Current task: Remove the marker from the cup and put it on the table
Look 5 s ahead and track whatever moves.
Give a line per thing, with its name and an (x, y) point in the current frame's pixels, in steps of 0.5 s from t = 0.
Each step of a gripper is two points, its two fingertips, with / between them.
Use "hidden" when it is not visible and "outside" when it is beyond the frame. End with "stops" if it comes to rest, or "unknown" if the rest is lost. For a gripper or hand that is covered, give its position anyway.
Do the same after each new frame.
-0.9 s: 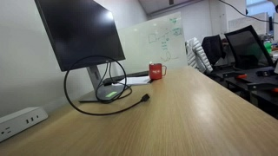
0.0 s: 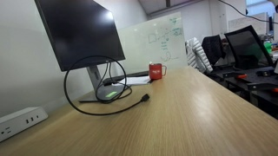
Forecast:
gripper: (167, 6)/outside (147, 36)/(149, 34) (147, 46)/(152, 46) (147, 47)/(152, 47) (144, 53)/(151, 53) (148, 56)/(151, 55) (153, 58)/(155, 58) (154, 59)/(157, 59) (155, 63)/(157, 63) (153, 66)/(155, 67) (153, 68)/(154, 68)

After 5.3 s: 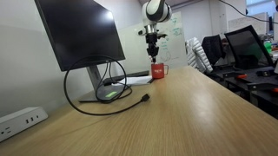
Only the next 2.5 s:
white marker with red cap: (156, 64) (157, 57) (158, 49) (165, 62) (169, 76) (170, 85)
gripper: (153, 62)/(154, 63) (154, 50)/(156, 50) (155, 49)/(157, 48) (165, 64)/(169, 63) (167, 77)/(171, 76) (160, 73)/(171, 71)

